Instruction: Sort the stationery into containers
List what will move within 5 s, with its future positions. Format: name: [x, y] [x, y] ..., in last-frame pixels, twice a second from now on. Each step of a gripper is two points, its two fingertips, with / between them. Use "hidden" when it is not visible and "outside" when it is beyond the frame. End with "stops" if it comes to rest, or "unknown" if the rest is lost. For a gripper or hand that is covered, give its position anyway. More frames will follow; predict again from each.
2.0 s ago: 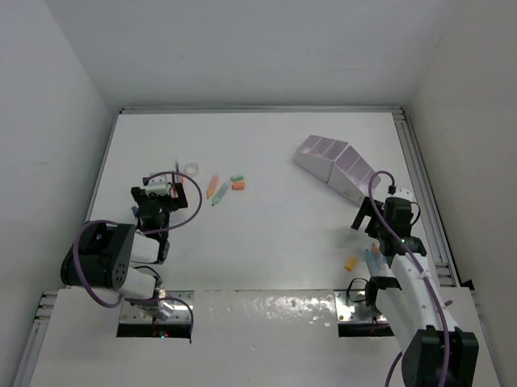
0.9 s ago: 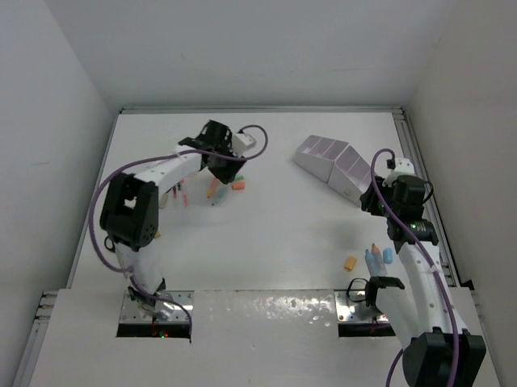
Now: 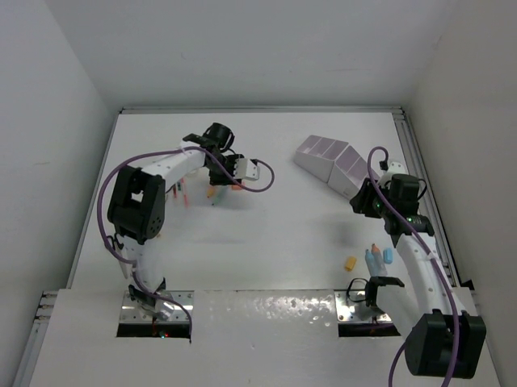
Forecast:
green highlighter: [221, 193] [221, 193] [221, 193] [220, 193] [225, 187] [230, 146] [254, 138] [260, 142] [262, 143] hidden [305, 138]
robot's left gripper: [227, 173]/[226, 185] [225, 176]/[230, 188] [223, 186]/[230, 194] [223, 189]/[228, 193] [229, 181]/[233, 184] [237, 137]/[240, 142] [253, 137]/[254, 144] [257, 145]/[258, 151] [258, 145]/[259, 151] [254, 137]/[262, 163] [240, 149]/[243, 157]
robot's right gripper: [351, 200]/[363, 202] [350, 202]/[361, 204] [350, 202]/[361, 204] [350, 202]/[361, 205] [348, 202]/[359, 204] [313, 161]/[323, 162] [267, 134]/[277, 135] [261, 138]/[269, 140] [257, 143]/[260, 143] [268, 143]/[270, 143] [310, 133]/[312, 134]

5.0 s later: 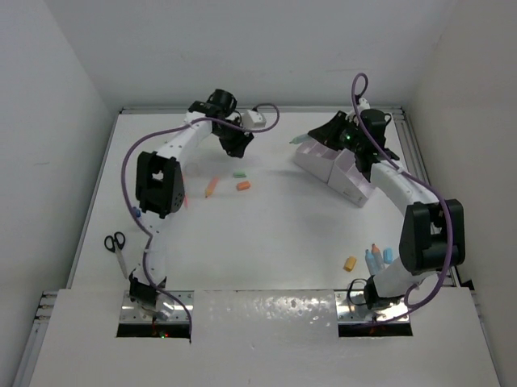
green highlighter: [305, 138] [306, 143] [306, 143] [306, 145] [306, 147] [305, 149] [301, 135] [289, 132] [282, 125] [278, 125] [275, 128]
green highlighter cap: [239, 174] [241, 173] hidden hidden hidden [246, 170] [252, 149] [253, 142] [252, 135] [251, 131] [250, 131]
robot's left gripper: [240, 150]/[243, 157] [239, 172]/[241, 176] [244, 173]/[248, 182] [244, 173]/[247, 179] [241, 177]/[244, 182] [242, 176]/[244, 181] [245, 139]/[246, 145] [246, 128]/[246, 132] [249, 130]/[250, 134] [247, 127]/[249, 132] [246, 127]/[248, 132]
robot's right gripper: [310, 133]/[312, 134] [313, 139]/[314, 140] [313, 140]/[314, 140] [313, 140]/[315, 141] [314, 141]/[316, 142] [313, 142]/[315, 142] [315, 124]/[317, 125] [294, 129]/[296, 130] [292, 122]/[294, 122] [288, 121]/[290, 121] [285, 124]/[287, 124]

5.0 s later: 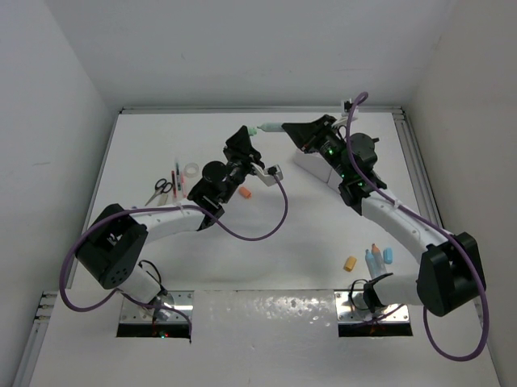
green highlighter: [275, 127] [272, 130] [269, 131] [267, 132] [265, 130] [262, 130] [257, 133] [253, 136] stops
green highlighter cap: [250, 131] [250, 131] [250, 131] [250, 131] [250, 130] [249, 129] [245, 130] [241, 132] stops
robot's left gripper: [246, 127]/[248, 132] [246, 127]/[248, 132] [247, 128]/[249, 133] [252, 131]/[255, 136] [252, 127]/[255, 133] [251, 123]/[252, 128] [244, 126]/[244, 130] [241, 127]/[241, 131] [237, 129]/[237, 133] [239, 128]/[238, 132] [240, 125]/[239, 128]
robot's right gripper: [285, 124]/[287, 124] [283, 126]/[285, 126] [279, 129]/[280, 129] [278, 128]/[280, 129] [276, 126]/[278, 126] [269, 129]/[271, 130] [261, 137]/[263, 138] [259, 138]/[261, 139] stops

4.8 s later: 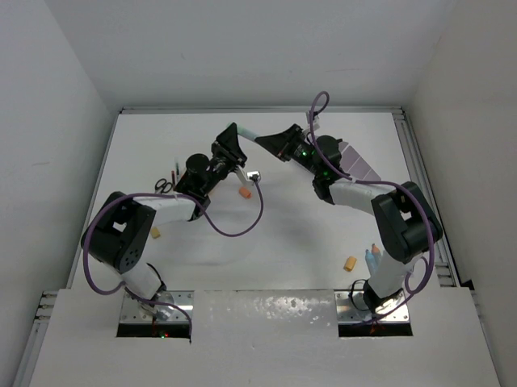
green highlighter: [251, 135] [250, 133] [260, 128] [270, 109] [268, 107] [264, 106] [261, 106] [258, 106] [256, 106] stops
green highlighter cap: [240, 130] [237, 128] [246, 121] [258, 101] [256, 99] [253, 98] [249, 98] [247, 98] [246, 97] [246, 94] [246, 91]
robot's left gripper: [239, 126]/[238, 129] [260, 134]/[258, 138] [255, 125]/[255, 137] [243, 99]/[256, 118] [256, 130]/[261, 130] [267, 120]/[271, 119] [264, 116]/[266, 115] [255, 111]/[258, 111] stops
robot's right gripper: [257, 139]/[258, 140] [258, 137]/[258, 138] [268, 132]/[269, 133] [280, 115]/[281, 116] [279, 113]/[280, 114] [275, 112]/[276, 113] [271, 114]/[271, 115] [268, 115]/[269, 116] [266, 114]/[266, 115] [260, 116]/[261, 117] [259, 116]/[260, 117]

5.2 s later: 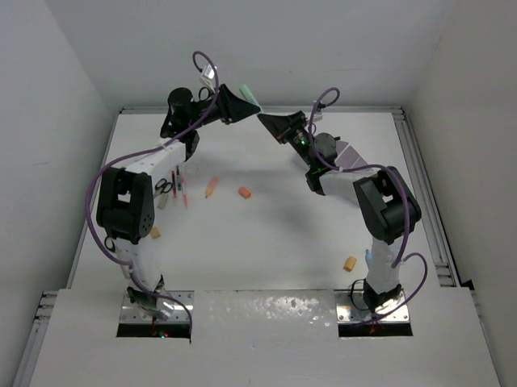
green highlighter: [253, 102] [254, 99] [256, 97] [258, 100] [258, 105] [255, 122] [256, 131] [259, 130] [261, 126] stops
green highlighter cap: [246, 90] [248, 87] [251, 84] [256, 87] [258, 90] [258, 109] [260, 117] [263, 116] [264, 112] [263, 107] [263, 107]
robot's left gripper: [256, 109]/[260, 108] [257, 105]/[260, 105] [257, 103]/[259, 104] [258, 107]/[259, 107] [258, 109]/[259, 110] [252, 123]/[253, 126] [254, 133]/[254, 136] [258, 132]/[258, 134] [260, 129]/[260, 132] [265, 127]/[264, 139] [267, 128]/[267, 132]
robot's right gripper: [259, 116]/[260, 117] [260, 114]/[260, 114] [258, 114]/[258, 114] [256, 118]/[257, 119] [256, 130]/[259, 133] [275, 135]/[281, 131] [270, 126]/[278, 119] [259, 126]/[265, 121] [258, 124]/[259, 123] [258, 119]/[259, 118] [257, 118]/[258, 117]

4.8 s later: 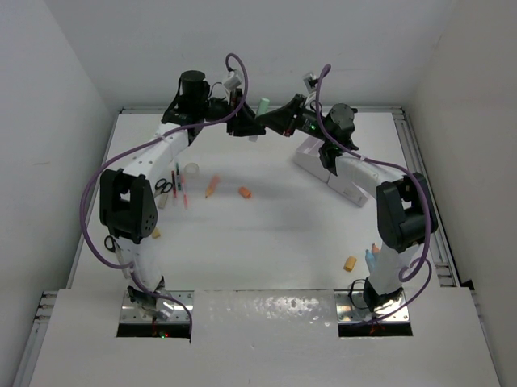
green highlighter: [258, 121] [260, 126] [260, 128] [263, 132] [266, 135] [263, 131] [260, 127] [259, 122] [260, 124] [261, 126] [284, 123]
green highlighter cap: [263, 105] [262, 111] [262, 114] [264, 119] [268, 122] [266, 117] [265, 113] [264, 107] [265, 110] [266, 112] hidden
robot's left gripper: [267, 127]/[267, 132] [267, 130]/[267, 132] [267, 132]/[267, 134] [269, 136]/[269, 138] [272, 137]/[272, 139] [273, 140]/[272, 141] [273, 137]/[272, 139] [267, 124]/[267, 126] [267, 127]/[267, 129] [270, 130]/[269, 133] [267, 119]/[270, 136]
robot's right gripper: [257, 118]/[258, 117] [267, 117]/[270, 112] [268, 111]/[273, 104] [256, 109]/[261, 103] [261, 113]/[263, 111] [265, 117]/[267, 115] [264, 118]/[268, 115] [255, 138]/[259, 133] [266, 121]/[273, 113] [258, 116]/[264, 110] [268, 116]/[271, 115]

